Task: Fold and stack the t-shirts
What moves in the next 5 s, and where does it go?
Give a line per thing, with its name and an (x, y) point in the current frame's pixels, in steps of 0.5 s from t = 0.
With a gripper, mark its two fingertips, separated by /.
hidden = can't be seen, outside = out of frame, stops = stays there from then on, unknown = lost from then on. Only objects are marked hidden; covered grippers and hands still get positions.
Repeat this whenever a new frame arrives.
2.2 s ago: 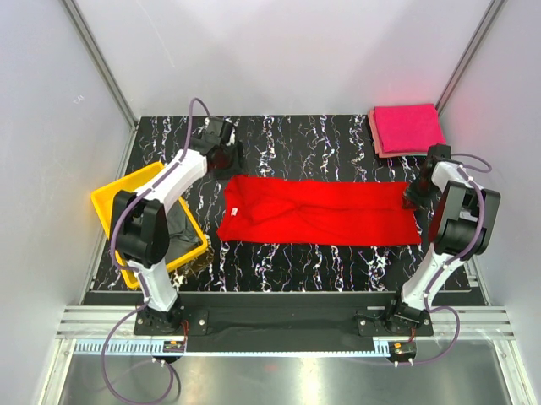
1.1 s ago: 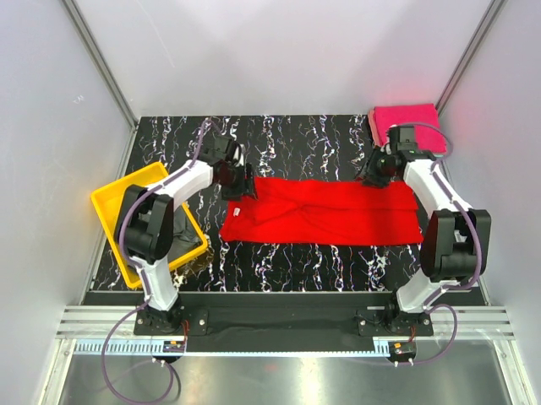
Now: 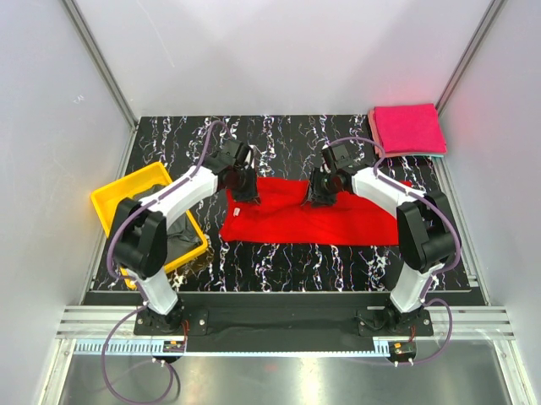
robot's left gripper: (259, 202)/(259, 202) (266, 231)/(272, 231) (245, 208)/(258, 206) (236, 228)/(248, 226) (241, 240)/(253, 236) (245, 244)/(258, 240) (249, 246)/(261, 242) (257, 245)/(258, 245) (262, 236)/(262, 236) (258, 244)/(258, 244) (258, 236)/(258, 236)
robot's right gripper: (303, 204)/(311, 206) (307, 204)/(315, 206) (286, 197)/(295, 197) (273, 210)/(282, 207) (270, 215)/(276, 211) (278, 219)/(278, 219) (286, 221)/(286, 221) (291, 220)/(291, 220) (297, 218)/(297, 218) (299, 225)/(299, 225) (300, 223)/(300, 223)

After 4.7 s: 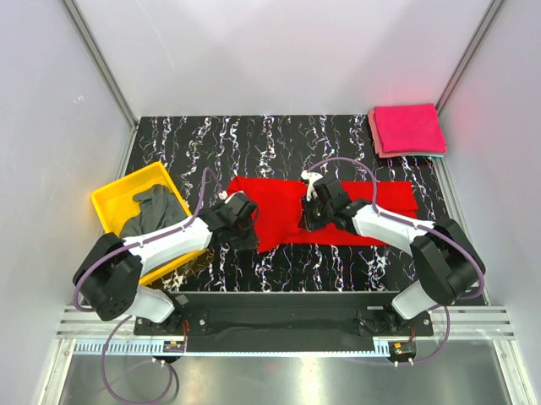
robot's left gripper: (257, 245)/(257, 245) (252, 223)/(252, 223) (247, 210)/(251, 208) (244, 197)/(256, 192) (239, 195)/(250, 191) (238, 194)/(249, 190) (251, 223)/(261, 219) (250, 225)/(260, 222) (255, 222)/(255, 222) (256, 217)/(256, 217) (264, 219)/(264, 219)
robot's right gripper: (300, 225)/(300, 225) (298, 213)/(298, 213) (300, 199)/(300, 199) (297, 188)/(301, 188) (299, 212)/(301, 212) (301, 215)/(308, 215) (303, 214)/(311, 215) (300, 215)/(307, 216) (304, 216)/(304, 216) (305, 214)/(305, 214) (310, 207)/(310, 207)

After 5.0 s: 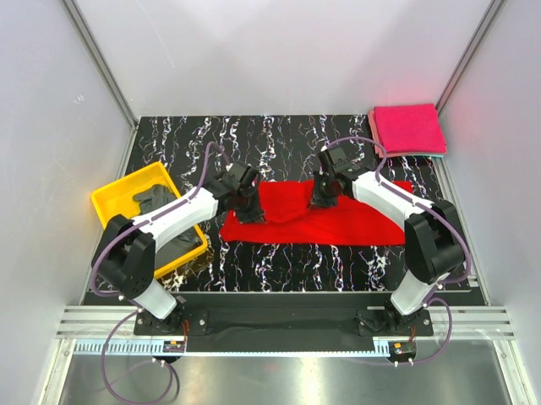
red t-shirt: (321, 213) (321, 213) (321, 213) (321, 213) (319, 207) (318, 203) (317, 203) (311, 195) (305, 188) (302, 184) (302, 184)
robot's left gripper: (264, 220)/(264, 220) (256, 233)/(256, 233) (243, 224)/(254, 222) (242, 198)/(252, 196) (237, 174)/(247, 171) (241, 151)/(249, 145) (264, 172)/(274, 168) (252, 185)/(261, 182) (243, 150)/(251, 145) (260, 149)/(270, 144) (316, 215)/(325, 215)
robot's right gripper: (310, 208)/(310, 208) (312, 219)/(312, 219) (315, 219)/(321, 220) (338, 205)/(342, 207) (347, 205)/(350, 207) (338, 194)/(345, 198) (340, 184)/(347, 188) (340, 183)/(348, 188) (339, 192)/(348, 196) (341, 214)/(350, 219) (351, 185)/(358, 188)

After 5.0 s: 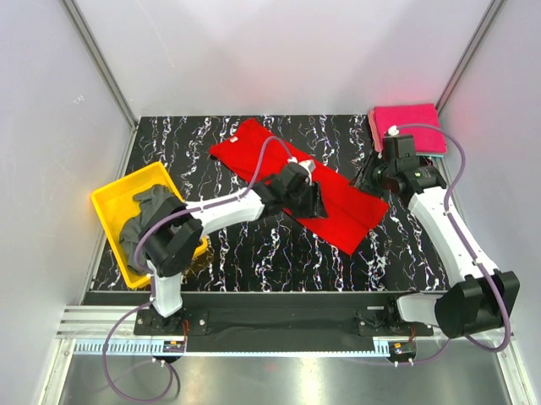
red t-shirt: (302, 184) (302, 184) (299, 188) (290, 205) stops
robot's left gripper: (316, 215)/(326, 215) (332, 227)/(332, 227) (319, 238)/(319, 238) (274, 256)/(274, 256) (298, 267)/(298, 267) (299, 285)/(299, 285) (299, 289)/(299, 289) (302, 278)/(302, 278) (298, 281)/(298, 281) stops
robot's right gripper: (351, 185)/(358, 188) (357, 186)/(363, 189) (356, 191)/(361, 194) (348, 224)/(348, 224) (352, 247)/(352, 247) (358, 249)/(358, 249) (358, 249)/(358, 249) (358, 249)/(358, 249) (358, 248)/(358, 248) (359, 245)/(359, 245) (363, 251)/(363, 251)

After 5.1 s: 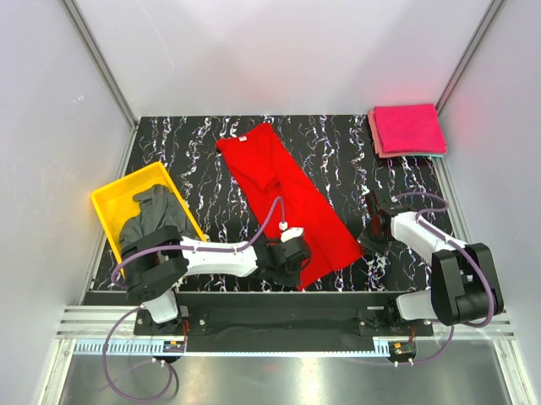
red t-shirt: (291, 206) (291, 206) (291, 206) (291, 205) (291, 204) (291, 203) (292, 203) (293, 202) (291, 203) (279, 207) (267, 207)
robot's left gripper: (298, 284)/(298, 284) (288, 289)/(288, 289) (273, 262)/(273, 262) (256, 195)/(256, 195) (257, 168)/(257, 168) (271, 151)/(271, 151) (278, 161)/(280, 160) (310, 204)/(310, 204) (296, 257)/(296, 257) (252, 258)/(252, 258) (236, 261)/(247, 260)
robot's right gripper: (363, 252)/(363, 252) (360, 246)/(360, 246) (341, 196)/(347, 199) (322, 190)/(331, 191) (329, 195)/(339, 197) (334, 221)/(344, 226) (337, 219)/(347, 224) (341, 221)/(350, 225) (350, 215)/(359, 219) (334, 243)/(344, 248) (312, 265)/(322, 269)

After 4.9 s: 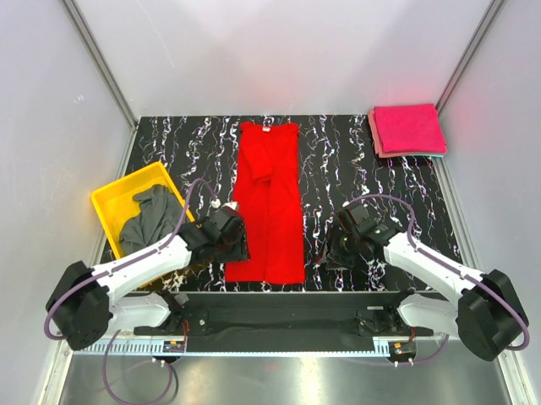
red t-shirt: (267, 207) (267, 207) (268, 207) (271, 209) (272, 211) (272, 212) (272, 208) (272, 204) (271, 200) (272, 188) (272, 182)
robot's left gripper: (238, 258)/(249, 257) (228, 275)/(241, 273) (220, 276)/(234, 274) (224, 284)/(236, 282) (230, 285)/(241, 282) (235, 284)/(235, 284) (238, 286)/(238, 286) (239, 285)/(239, 285) (237, 257)/(237, 257) (238, 207)/(238, 207) (239, 183)/(239, 183)
robot's right gripper: (315, 262)/(326, 266) (301, 275)/(312, 279) (301, 275)/(305, 277) (310, 277)/(310, 277) (314, 280)/(314, 280) (315, 280)/(315, 280) (317, 281)/(317, 281) (315, 275)/(315, 275) (308, 251)/(308, 251) (310, 203)/(310, 203) (306, 179)/(306, 179)

